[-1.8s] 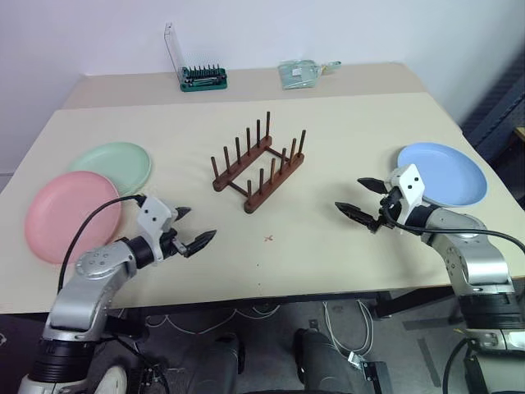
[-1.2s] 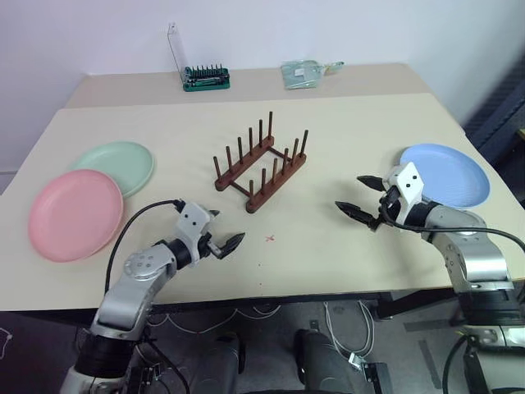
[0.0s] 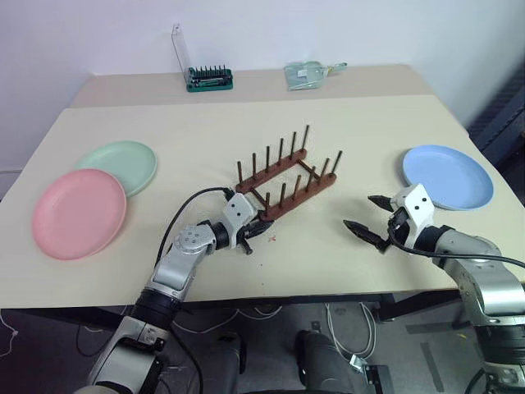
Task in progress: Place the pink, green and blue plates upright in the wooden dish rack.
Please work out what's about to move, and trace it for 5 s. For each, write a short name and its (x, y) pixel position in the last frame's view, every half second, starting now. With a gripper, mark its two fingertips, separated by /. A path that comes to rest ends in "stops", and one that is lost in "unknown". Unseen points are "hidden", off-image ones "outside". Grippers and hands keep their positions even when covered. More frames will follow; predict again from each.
wooden dish rack: (286, 176) (293, 185) (300, 194) (302, 190) (299, 177) stops
pink plate: (75, 216) (75, 216) (75, 216) (75, 216) (75, 216) (75, 216) (75, 216) (80, 214) (119, 171) (207, 114) (254, 93)
left gripper: (274, 221)/(266, 215) (275, 235)/(269, 229) (275, 250)/(272, 243) (272, 237)/(269, 231) (259, 212)/(256, 208) (126, 169)/(120, 170) (46, 197)/(41, 206) (47, 237)/(43, 243) (75, 185)/(72, 189) (160, 109)/(157, 113) (204, 82)/(200, 86)
right gripper: (343, 220)/(367, 197) (345, 224)/(361, 208) (347, 228)/(354, 220) (342, 219)/(345, 216) (340, 210)/(342, 207) (322, 221)/(331, 205) (303, 226)/(316, 200) (300, 228)/(312, 202) (302, 218)/(316, 184) (274, 173)/(286, 129) (269, 130)/(269, 115)

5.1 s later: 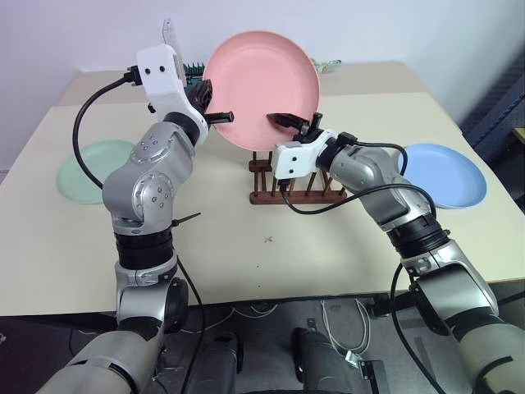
pink plate: (261, 90) (274, 99) (380, 48) (374, 98) (366, 124) (350, 142) (347, 145) stops
green plate: (102, 172) (102, 172) (102, 172) (102, 172) (102, 172) (102, 172) (104, 171) (106, 169) (144, 114) (221, 74) (258, 63)
left gripper: (210, 80)/(206, 83) (191, 26)/(161, 44) (225, 159)/(200, 149) (261, 204)/(242, 185) (269, 213)/(251, 193) (271, 213)/(253, 193) (134, 171)/(124, 172) (100, 175)/(94, 179) (115, 132)/(110, 136) (176, 90)/(172, 93) (212, 69)/(203, 73)
right gripper: (269, 122)/(267, 115) (281, 129)/(279, 123) (372, 57)/(379, 58) (366, 104)/(373, 105) (360, 123)/(366, 123) (365, 112)/(391, 114) (300, 141)/(325, 109) (278, 159)/(300, 121) (280, 159)/(302, 122) (267, 151)/(276, 108) (264, 128)/(264, 105)

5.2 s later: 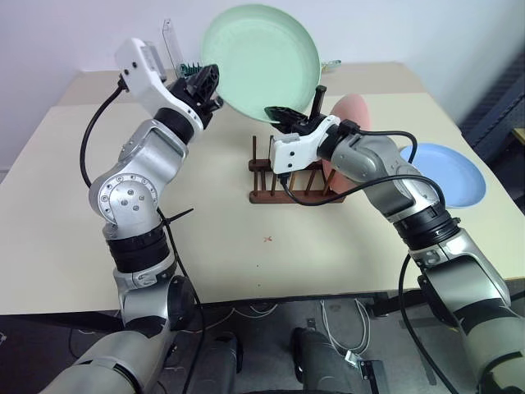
green plate: (260, 63) (272, 37) (318, 84) (317, 109) (306, 139) (306, 146) stops
blue plate: (442, 175) (442, 175) (442, 175) (442, 175) (442, 175) (443, 175) (445, 174) (426, 160) (324, 91) (253, 87) (268, 117)
left gripper: (217, 65)/(204, 69) (101, 30)/(75, 55) (221, 184)/(198, 174) (248, 213)/(229, 197) (252, 215)/(232, 197) (255, 216)/(234, 198) (258, 219)/(238, 200) (260, 221)/(240, 202) (256, 221)/(237, 202) (245, 220)/(226, 202) (234, 220)/(214, 204)
right gripper: (267, 114)/(265, 108) (263, 85)/(273, 77) (313, 82)/(320, 83) (312, 101)/(317, 102) (295, 112)/(304, 111) (323, 131)/(332, 128) (377, 158)/(383, 154) (402, 166)/(406, 161) (311, 94)/(318, 92) (247, 80)/(256, 80) (262, 98)/(270, 97)

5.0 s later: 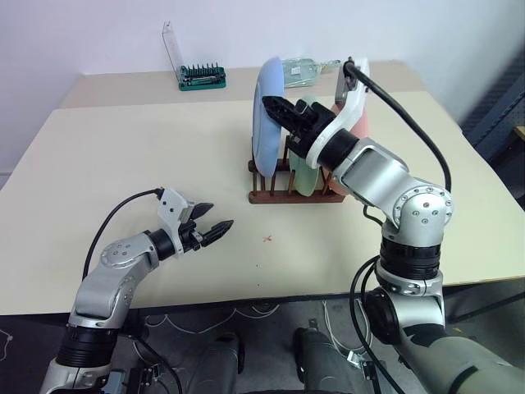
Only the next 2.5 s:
green plate: (305, 145) (326, 148) (327, 149) (324, 148) (309, 147) (308, 149)
blue plate: (268, 117) (266, 146) stops
left gripper: (234, 220)/(214, 204) (236, 218)/(217, 202) (244, 224)/(225, 207) (266, 237)/(249, 215) (264, 234)/(246, 212) (243, 228)/(225, 209)
right gripper: (262, 98)/(270, 97) (256, 92)/(269, 90) (326, 110)/(343, 99) (349, 187)/(351, 183) (329, 179)/(332, 175) (379, 218)/(381, 214)

